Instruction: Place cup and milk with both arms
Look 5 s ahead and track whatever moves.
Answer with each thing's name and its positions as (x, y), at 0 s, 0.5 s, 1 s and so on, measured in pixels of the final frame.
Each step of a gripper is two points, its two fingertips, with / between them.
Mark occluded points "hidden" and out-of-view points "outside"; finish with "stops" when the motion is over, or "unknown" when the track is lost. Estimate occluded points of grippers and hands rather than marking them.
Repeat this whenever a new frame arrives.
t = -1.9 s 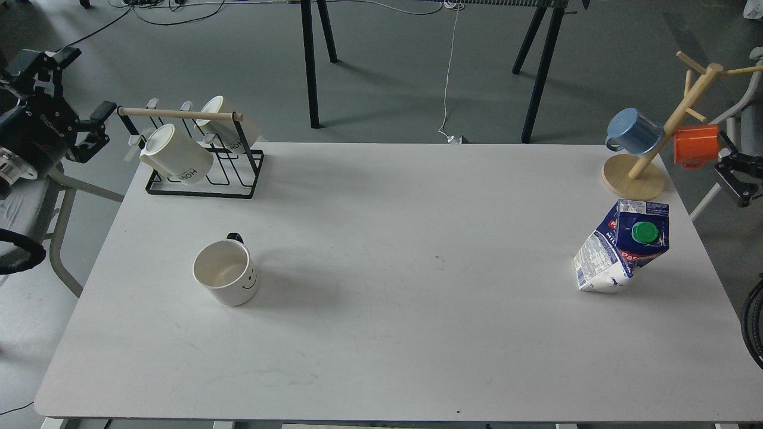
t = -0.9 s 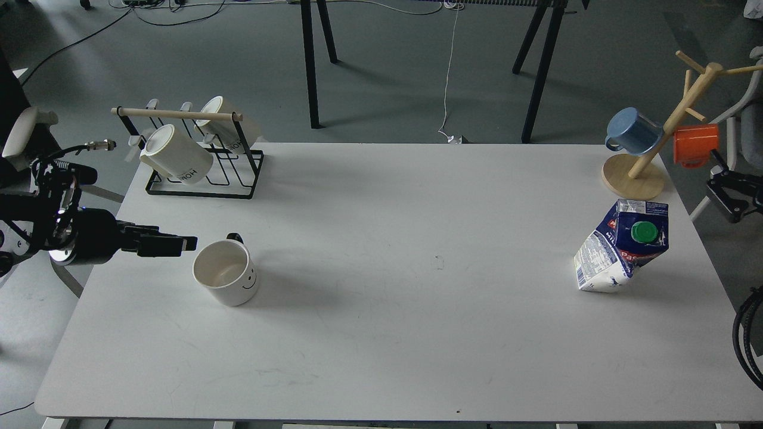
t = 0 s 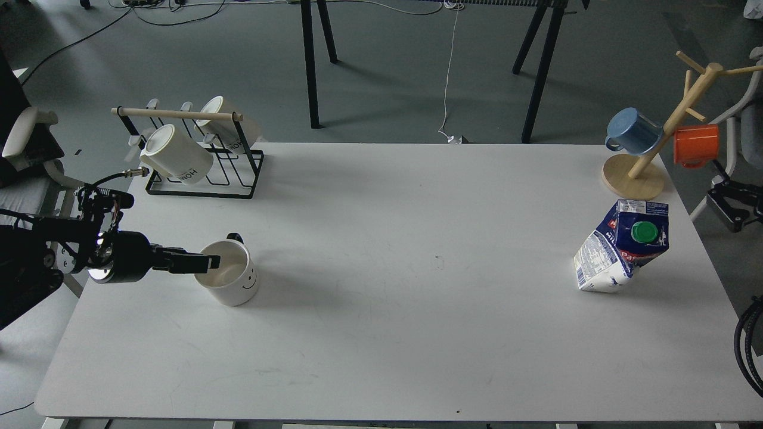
white mug with black handle: (225, 272) (225, 272) (231, 267) (278, 268) (342, 271) (393, 275) (398, 276) stops
robot's left gripper: (214, 261)/(182, 255) (218, 257)/(203, 252) (214, 251)/(213, 251) (257, 209)/(256, 208) (368, 229)/(366, 228) (383, 254)/(379, 252) (391, 257)/(366, 242) (370, 178)/(349, 192) (318, 116)/(315, 150) (324, 129)/(318, 161) (317, 143)/(310, 174)
robot's right gripper: outside/(715, 163) outside/(717, 161) outside/(718, 163) outside/(737, 166) outside/(743, 176) outside/(746, 177) outside/(744, 179) outside/(758, 181) outside/(712, 316) (660, 311)/(612, 327) (650, 266)/(601, 281)

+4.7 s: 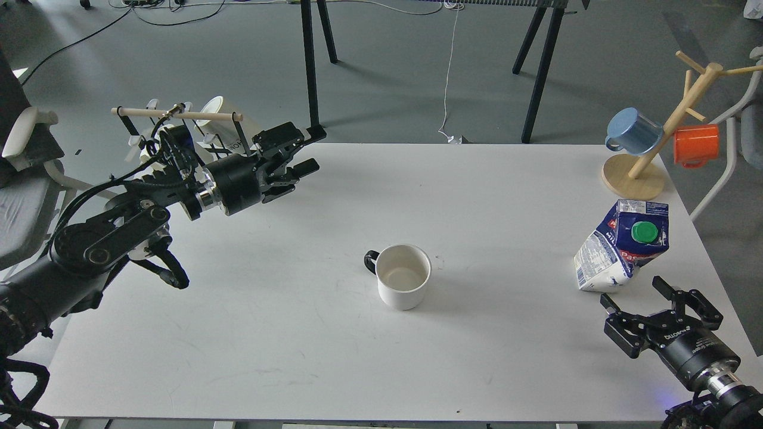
blue and white milk carton: (621, 245) (621, 245) (621, 245) (617, 244) (577, 244) (508, 248) (478, 252) (475, 254) (467, 259) stops
robot's left gripper: (324, 135)/(318, 166) (315, 150)/(308, 181) (318, 156)/(309, 186) (316, 167)/(306, 196) (317, 169)/(307, 197) (313, 170)/(303, 199) (314, 170)/(303, 199) (310, 175)/(299, 204) stops
robot's right gripper: (651, 284)/(604, 300) (650, 261)/(601, 275) (650, 247)/(601, 255) (627, 245)/(616, 246) (601, 230)/(592, 232) (496, 245)/(486, 249) (489, 252)/(477, 258) (487, 252)/(471, 260) (505, 255)/(462, 276) (499, 276)/(456, 301) (633, 301)/(584, 327)

